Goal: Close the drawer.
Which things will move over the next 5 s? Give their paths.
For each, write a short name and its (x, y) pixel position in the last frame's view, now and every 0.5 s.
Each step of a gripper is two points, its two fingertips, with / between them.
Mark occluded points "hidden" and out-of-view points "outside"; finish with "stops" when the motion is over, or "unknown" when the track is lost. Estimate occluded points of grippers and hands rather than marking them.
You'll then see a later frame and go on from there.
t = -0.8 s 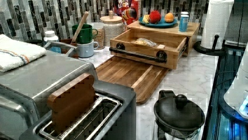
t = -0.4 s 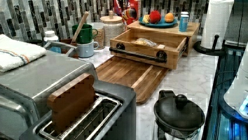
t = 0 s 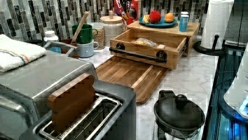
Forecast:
wooden drawer with black handle: (149, 48) (149, 48) (149, 48) (149, 48) (149, 48) (149, 48) (149, 48) (151, 46) (154, 44) (157, 41) (159, 39)
black robot gripper: (125, 12)/(129, 11) (118, 13)/(132, 10) (112, 20)/(132, 16) (110, 37)/(117, 35) (111, 51)/(112, 50) (117, 61)/(119, 60) (128, 66)/(129, 64) (135, 63)/(136, 61) (138, 58)/(139, 57) (142, 53)/(143, 52) (144, 50)/(145, 49)

